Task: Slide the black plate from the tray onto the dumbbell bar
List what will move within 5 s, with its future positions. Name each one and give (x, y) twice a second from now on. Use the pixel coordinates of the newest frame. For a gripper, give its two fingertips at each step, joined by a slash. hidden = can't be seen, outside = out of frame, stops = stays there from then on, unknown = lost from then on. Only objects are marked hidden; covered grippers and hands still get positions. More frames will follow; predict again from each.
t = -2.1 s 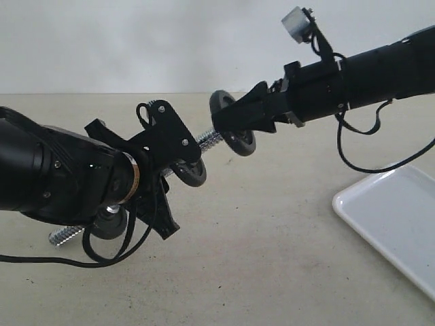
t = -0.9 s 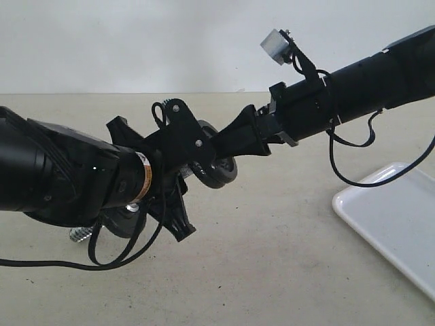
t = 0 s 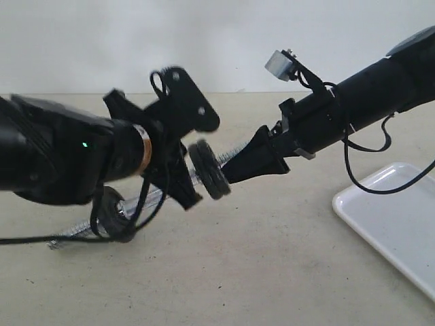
black weight plate: (213, 168) (204, 153) (196, 138) (184, 121) (179, 116) (181, 123) (188, 138) (195, 155) (202, 171) (203, 174) (194, 159)
chrome dumbbell bar with plates: (154, 196) (146, 176) (139, 156) (130, 137) (126, 131) (127, 136) (131, 152) (135, 171) (138, 191) (141, 202) (169, 208)
robot's left gripper: (175, 149)/(179, 155) (169, 131)/(171, 133) (126, 125)/(128, 127) (113, 80)/(133, 108) (119, 103)/(132, 126) (120, 108)/(134, 130) (118, 116)/(131, 137) (129, 144)/(143, 162) (137, 192)/(146, 217) (151, 209)/(160, 221) (174, 219)/(188, 220)
robot's right gripper: (221, 176)/(242, 163) (241, 168)/(251, 164) (249, 175)/(249, 175) (248, 175)/(249, 175) (251, 172)/(251, 172) (251, 171)/(251, 171) (249, 169)/(249, 169) (248, 168)/(248, 168) (237, 175)/(237, 175) (269, 119)/(269, 119) (395, 132)/(395, 132)

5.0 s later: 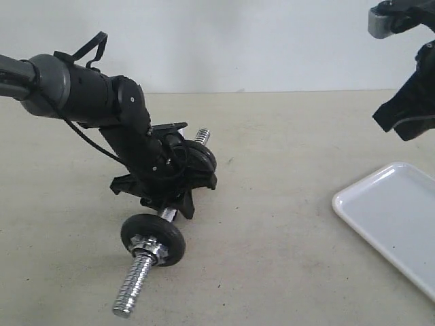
black weight plate: (193, 158) (200, 152) (202, 147) (202, 146) (202, 145) (203, 144) (203, 144) (204, 143) (205, 142) (204, 140) (201, 139)
chrome dumbbell bar with plates: (171, 209) (184, 207) (187, 202) (188, 200) (188, 199) (188, 198) (187, 197) (186, 195) (185, 193) stops
white rectangular tray: (420, 235) (420, 235) (420, 235) (420, 234) (414, 234) (406, 233) (401, 232) stops
robot's left gripper: (178, 218)/(192, 218) (195, 212)/(209, 209) (196, 203)/(209, 200) (195, 203)/(209, 200) (195, 201)/(209, 198) (195, 199)/(209, 196) (195, 198)/(209, 196) (194, 197)/(208, 194) (194, 192)/(208, 191) (194, 191)/(208, 189) (194, 189)/(208, 186)
robot's right gripper: (400, 134)/(400, 134) (393, 177)/(394, 177) (372, 210)/(372, 210) (355, 210)/(355, 210) (347, 216)/(347, 216) (310, 203)/(310, 203) (279, 162)/(279, 162) (348, 162)/(348, 162) outside outside outside

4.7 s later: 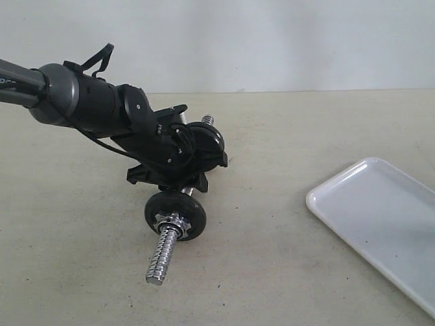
black weight plate: (202, 139) (201, 139) (200, 138) (200, 138) (200, 138) (199, 137) (198, 137) (197, 137) (195, 137) stops
white rectangular tray: (401, 232) (402, 232) (402, 232) (402, 232) (390, 229) (386, 229) (383, 229) (383, 229) (383, 229) (374, 233) (342, 244)
robot's right gripper: outside outside outside (344, 218)/(344, 218) (302, 203)/(302, 203) (302, 124)/(302, 124) (423, 157)/(423, 157) outside outside outside (382, 222)/(382, 222)

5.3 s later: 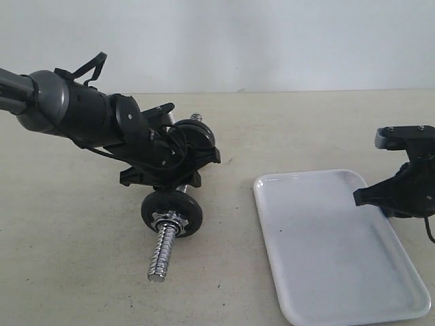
black weight plate: (192, 137) (194, 137) (194, 137) (195, 136) (196, 135) (204, 139) (206, 140) (206, 140) (207, 140) (208, 139) (213, 141)
chrome dumbbell bar with plates: (181, 188) (180, 190) (180, 190) (183, 191) (189, 193) (197, 199) (199, 200) (199, 200) (200, 200) (201, 200) (207, 201)
robot's left gripper: (188, 188)/(201, 185) (188, 189)/(201, 186) (188, 188)/(201, 186) (188, 188)/(201, 186) (190, 191)/(203, 187) (205, 198)/(218, 194) (205, 199)/(219, 194) (204, 198)/(220, 193) (200, 200)/(224, 192) (200, 198)/(224, 191) (201, 177)/(226, 171)
robot's right gripper: (382, 221)/(382, 221) (384, 203)/(384, 203) (395, 157)/(395, 157) (403, 135)/(403, 135) (404, 133)/(404, 133) stops

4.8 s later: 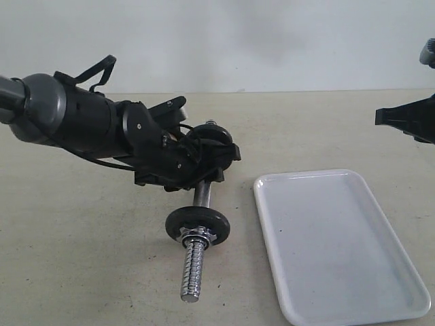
black weight plate: (209, 139) (219, 143) stops
chrome dumbbell bar with plates: (202, 200) (215, 202) stops
robot's left gripper: (201, 185)/(225, 179) (193, 181)/(219, 177) (169, 115)/(175, 115) (126, 48)/(129, 49) (113, 116)/(115, 118) (59, 114)/(62, 116) (2, 155)/(5, 156) outside outside outside outside
robot's right gripper: (404, 132)/(404, 132) (404, 132)/(404, 132) (404, 132)/(404, 132) (402, 136)/(402, 136) (402, 136)/(402, 136) (397, 136)/(397, 136) (304, 145)/(304, 145) (313, 102)/(313, 102) outside outside outside

